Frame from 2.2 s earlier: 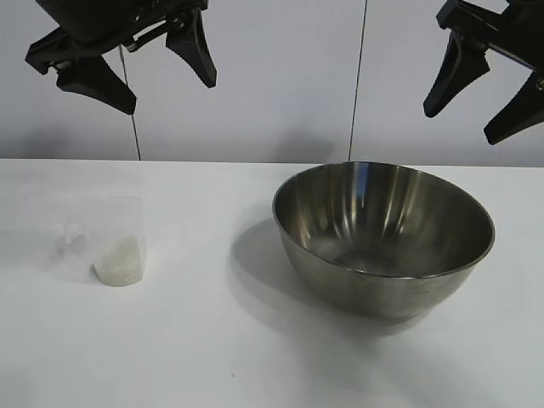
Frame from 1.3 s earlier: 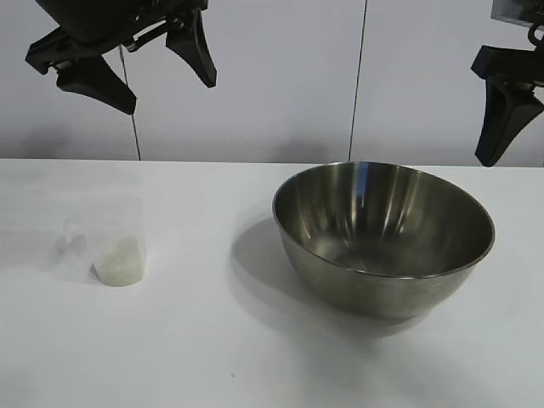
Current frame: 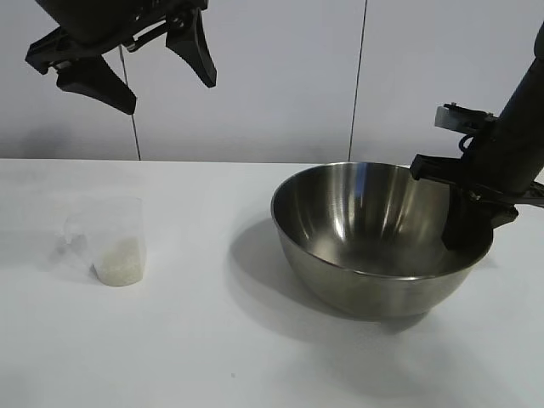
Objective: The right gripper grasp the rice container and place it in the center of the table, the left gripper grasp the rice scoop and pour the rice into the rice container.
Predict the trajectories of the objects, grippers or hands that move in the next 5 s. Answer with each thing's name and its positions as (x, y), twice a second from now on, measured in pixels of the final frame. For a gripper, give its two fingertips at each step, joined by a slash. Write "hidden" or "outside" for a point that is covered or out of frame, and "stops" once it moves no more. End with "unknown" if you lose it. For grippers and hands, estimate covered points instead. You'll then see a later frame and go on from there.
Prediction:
stainless steel bowl: (382, 240) (329, 197) (259, 226) (255, 255) stops
robot's left gripper: (146, 105)/(197, 88) (146, 105)/(197, 88) (146, 105)/(197, 88) (146, 105)/(197, 88) (146, 105)/(197, 88) (146, 105)/(197, 88) (148, 100)/(198, 82) (144, 99)/(195, 81) (55, 33)/(106, 19) outside/(21, 129) (13, 247)/(58, 254)
robot's right gripper: (457, 251)/(458, 252) (411, 216)/(412, 217) (343, 250)/(344, 250) (331, 257)/(359, 264) (407, 157)/(442, 167) (455, 140)/(492, 147) (457, 127)/(494, 134) (452, 123)/(489, 131) (451, 123)/(489, 131) (450, 121)/(487, 128) (448, 120)/(485, 128)

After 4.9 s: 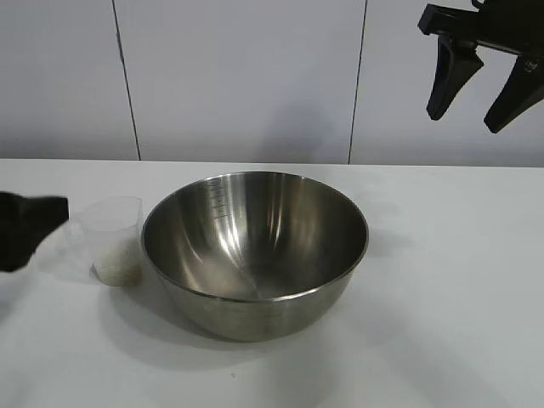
clear plastic measuring scoop: (110, 240) (110, 240) (110, 240) (110, 240) (110, 239) (104, 238) (98, 227) (98, 178) (135, 136) (200, 142) (185, 125)
white rice: (119, 263) (119, 263) (119, 263) (119, 263) (118, 262) (110, 261) (107, 249) (109, 198) (142, 161) (203, 172) (177, 150)
robot's left gripper: (7, 217)/(53, 223) (11, 268)/(51, 281) (26, 273)/(65, 282) (33, 265)/(72, 265) (42, 250)/(80, 248) (61, 244)/(69, 244) (64, 246)/(65, 246) (63, 191)/(64, 191) (79, 131)/(80, 131) (167, 122)/(168, 122) (162, 85)/(163, 86)
robot's right gripper: (448, 120)/(485, 128) (447, 118)/(484, 126) (446, 117)/(483, 125) (446, 117)/(482, 125) (445, 116)/(482, 125) (442, 113)/(479, 121) (442, 112)/(478, 121) (441, 111)/(478, 119) stops

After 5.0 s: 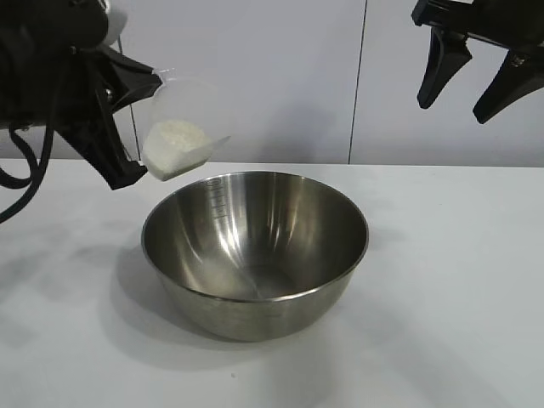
clear plastic measuring scoop: (185, 125) (217, 125) (228, 157) (243, 167) (245, 146) (225, 138) (176, 106) (92, 91) (67, 160) (61, 213) (74, 228)
white rice: (177, 150) (210, 138) (238, 196) (258, 264) (258, 272) stops
robot's left gripper: (162, 85)/(163, 86) (219, 66)/(219, 67) (250, 107)/(250, 108) (271, 106)/(271, 107) (273, 74)/(272, 75) (227, 97)/(227, 97) (135, 63)/(136, 64) (44, 98)/(45, 98) (7, 189)/(7, 189) (28, 192)/(29, 192) (38, 228)/(39, 228)
robot's right gripper: (438, 109)/(474, 118) (437, 108)/(473, 117) (434, 107)/(470, 117) (432, 106)/(468, 116) (431, 104)/(467, 114) (431, 103)/(466, 114) (430, 103)/(465, 113) (427, 102)/(463, 113) (427, 101)/(462, 112) stops

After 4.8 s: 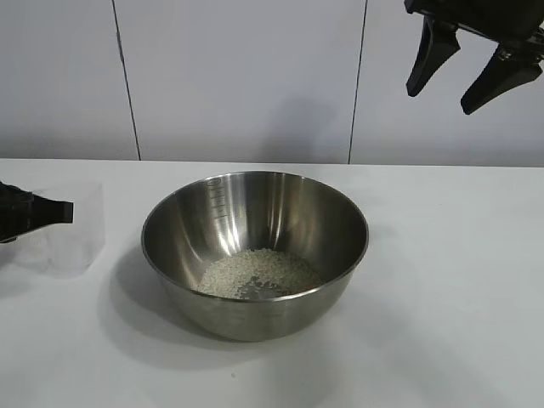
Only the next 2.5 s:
clear plastic measuring scoop: (70, 227) (80, 230) stops
robot's left gripper: (34, 227)/(34, 227) (34, 229)/(46, 230) (16, 253)/(41, 253) (5, 123)/(49, 114) (89, 100)/(134, 73) (120, 136)/(165, 111)

